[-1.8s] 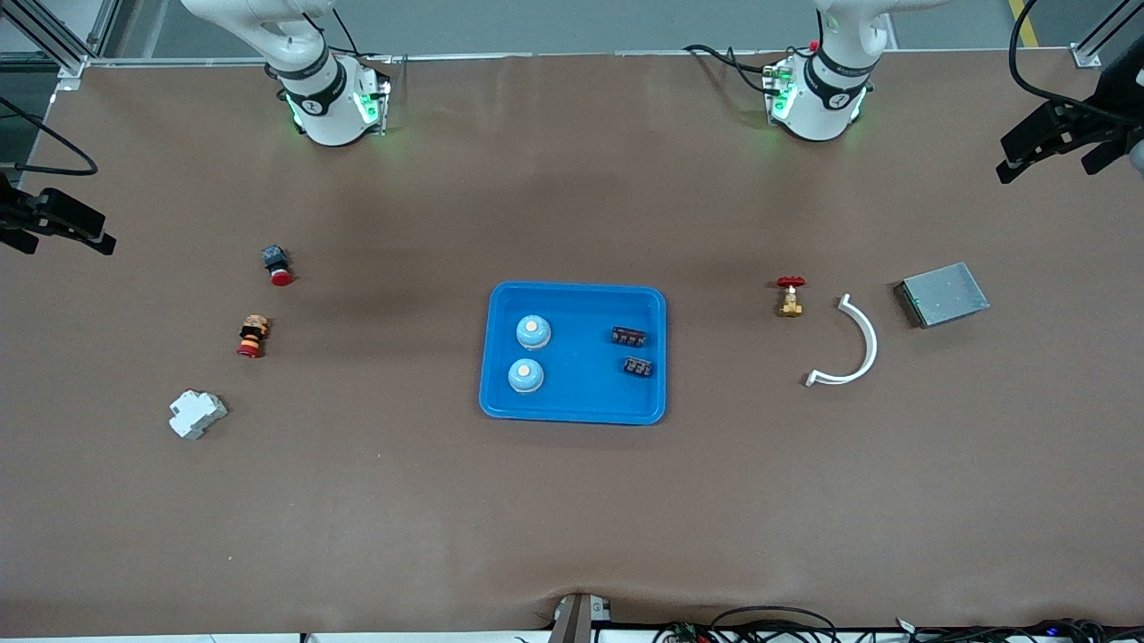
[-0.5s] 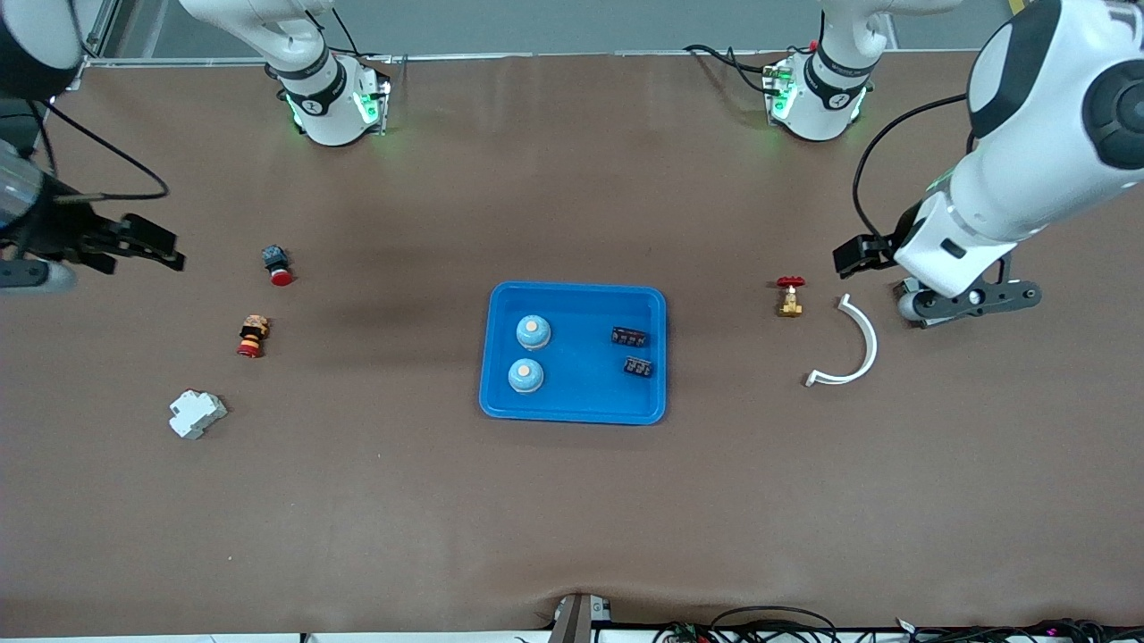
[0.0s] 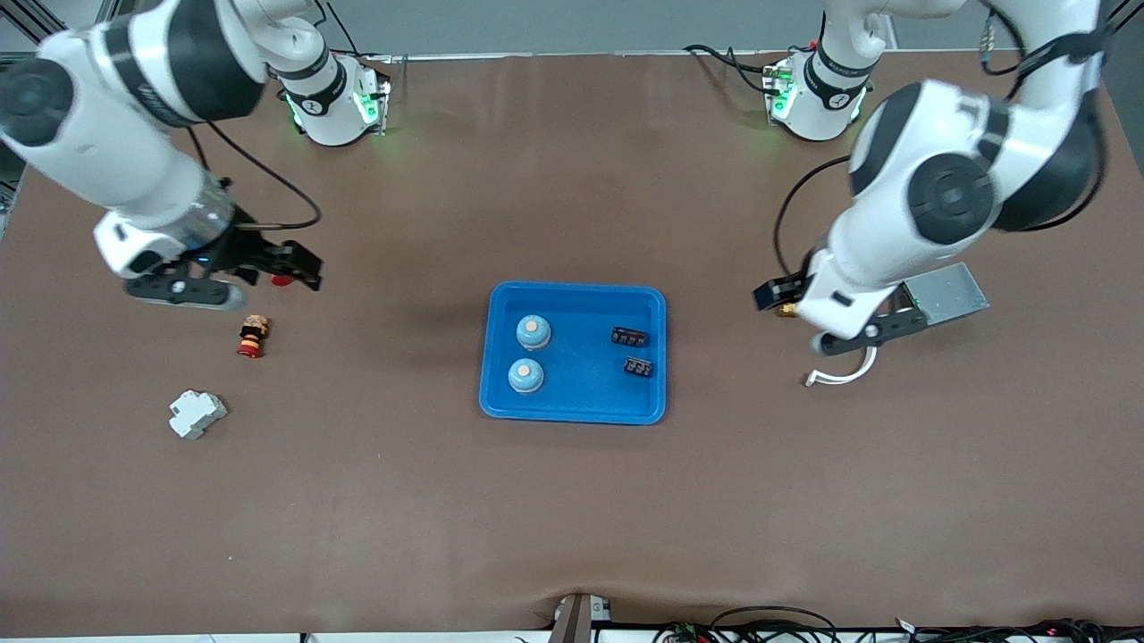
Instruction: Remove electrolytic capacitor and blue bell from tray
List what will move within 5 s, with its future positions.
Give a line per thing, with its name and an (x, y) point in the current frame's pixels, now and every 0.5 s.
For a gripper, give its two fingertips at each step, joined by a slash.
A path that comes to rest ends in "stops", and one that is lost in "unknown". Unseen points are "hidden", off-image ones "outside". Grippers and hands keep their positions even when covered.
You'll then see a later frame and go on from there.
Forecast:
light blue bell: (533, 332) (533, 332) (533, 332) (533, 332) (533, 332) (533, 332) (533, 332) (526, 333) (470, 335) (392, 334) (333, 330)
robot's left gripper: (770, 303)/(829, 287) (680, 331)/(723, 301) (630, 338)/(659, 300) (613, 346)/(632, 313) (612, 343)/(624, 319) (613, 342)/(620, 327) (658, 334)/(670, 319) (755, 338)/(769, 323) (826, 340)/(840, 326) (824, 340)/(836, 328) (810, 334)/(823, 322)
robot's right gripper: (258, 280)/(316, 285) (367, 308)/(419, 317) (469, 313)/(515, 323) (490, 322)/(534, 335) (510, 321)/(552, 335) (511, 324)/(552, 337) (520, 330)/(549, 339) (522, 323)/(552, 333) (456, 335)/(490, 341) (374, 326)/(408, 325) (316, 328)/(348, 323)

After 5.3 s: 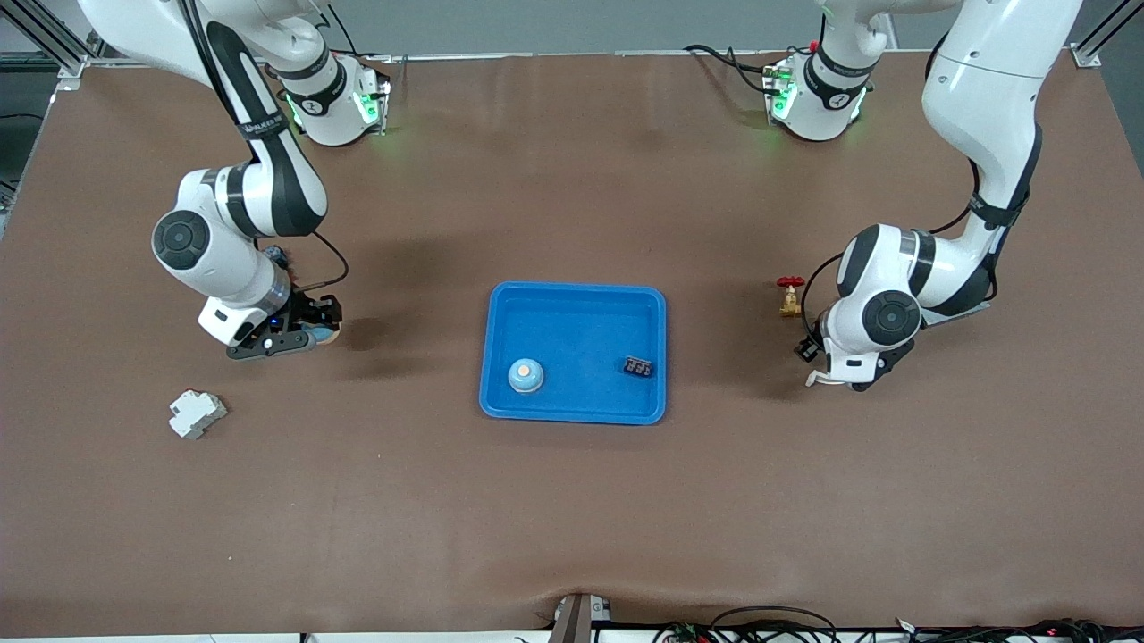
robot's left gripper: (806, 345)/(832, 321) (813, 374)/(849, 338) (753, 371)/(788, 334) (702, 383)/(730, 341) (641, 383)/(657, 343) (626, 376)/(636, 350) (626, 374)/(632, 359) (644, 376)/(651, 360) (737, 382)/(748, 367) (816, 398)/(830, 384) (868, 388)/(883, 377)
robot's right gripper: (302, 332)/(334, 326) (290, 335)/(321, 329) (297, 337)/(328, 331) (304, 338)/(334, 332) (301, 338)/(343, 331) (312, 342)/(358, 335) (383, 332)/(432, 334) (450, 347)/(497, 354) (480, 359)/(527, 371) (492, 363)/(538, 375) (503, 363)/(546, 377)

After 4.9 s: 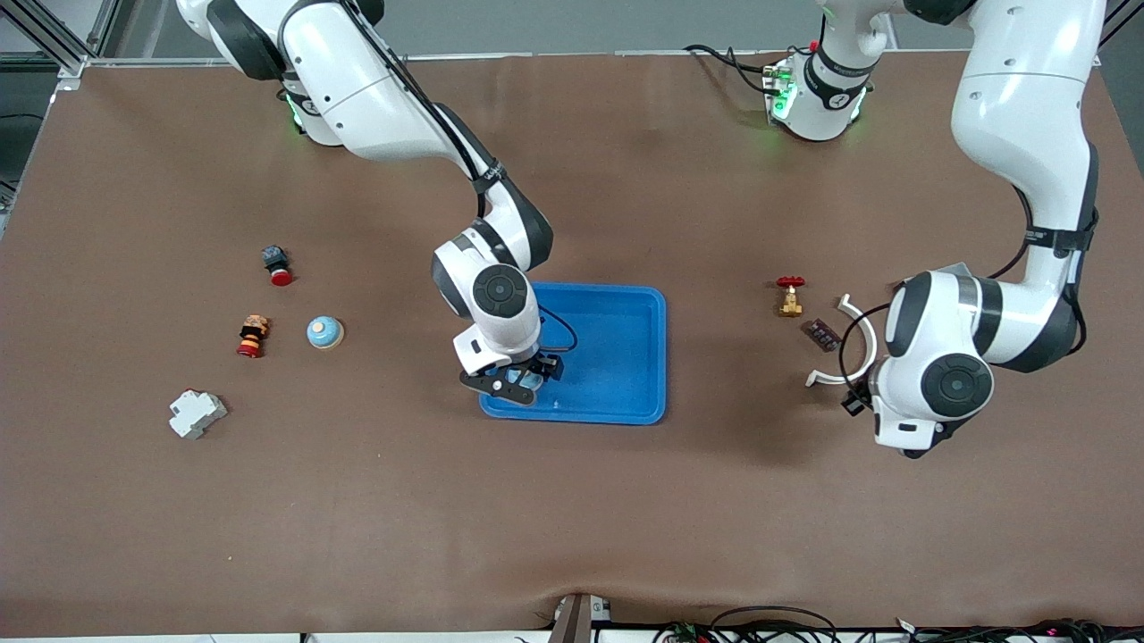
light blue bell: (526, 375) (526, 375) (526, 375) (506, 382) (451, 393) (381, 394) (325, 393) (301, 395) stops
robot's left gripper: (858, 388)/(872, 377) (902, 394)/(917, 384) (874, 392)/(889, 383) (868, 401)/(899, 380) (850, 426)/(889, 394) (889, 418)/(929, 383) (957, 378)/(1011, 343) (959, 344)/(1021, 316) (990, 300)/(1062, 280) (993, 286)/(1067, 272) (1021, 258)/(1102, 246)
robot's right gripper: (501, 362)/(545, 376) (503, 364)/(546, 378) (512, 370)/(541, 380) (498, 370)/(529, 381) (434, 389)/(468, 393) (361, 393)/(395, 391) (307, 391)/(339, 385) (281, 395)/(313, 387) (278, 392)/(310, 385) (292, 391)/(323, 384) (291, 392)/(322, 385)

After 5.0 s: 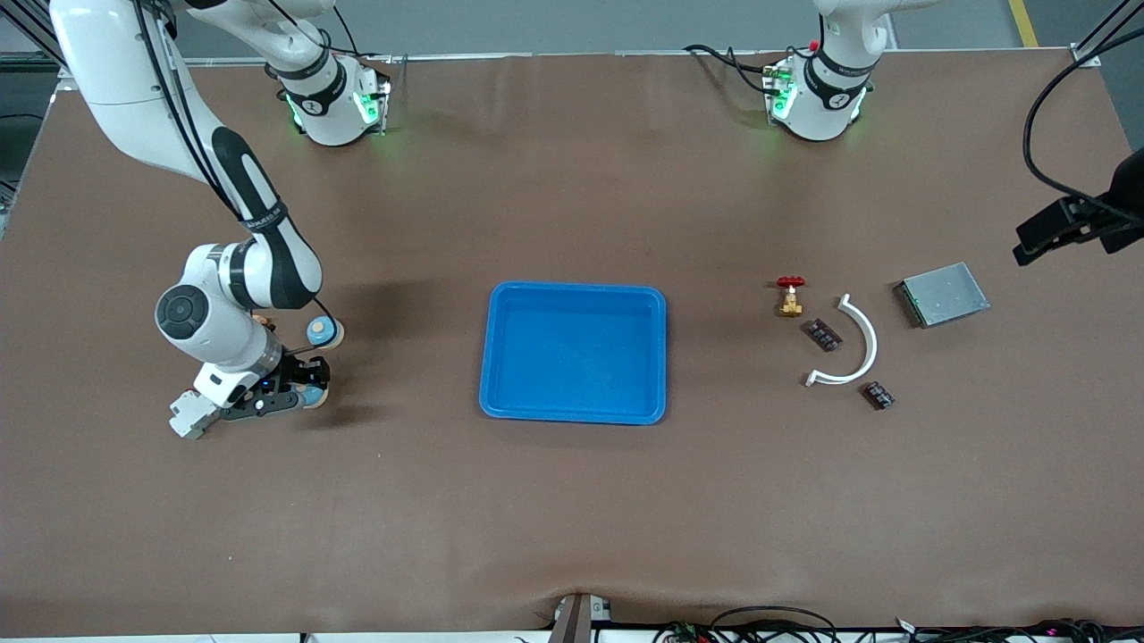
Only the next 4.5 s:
robot's left gripper: (1020, 260)/(1101, 248) (1020, 218)/(1101, 208) (1010, 204)/(1090, 195) (999, 208)/(1079, 200) (993, 207)/(1072, 201) (991, 205)/(1067, 200) (989, 202)/(1062, 193) (991, 196)/(1065, 187) (989, 191)/(1063, 181) (982, 188)/(1054, 173)
robot's right gripper: (291, 392)/(322, 385) (282, 394)/(322, 386) (284, 393)/(330, 383) (258, 390)/(308, 378) (213, 364)/(269, 353) (125, 316)/(190, 311) (60, 276)/(129, 278) (57, 260)/(126, 263) (66, 252)/(134, 255) (71, 252)/(140, 252)

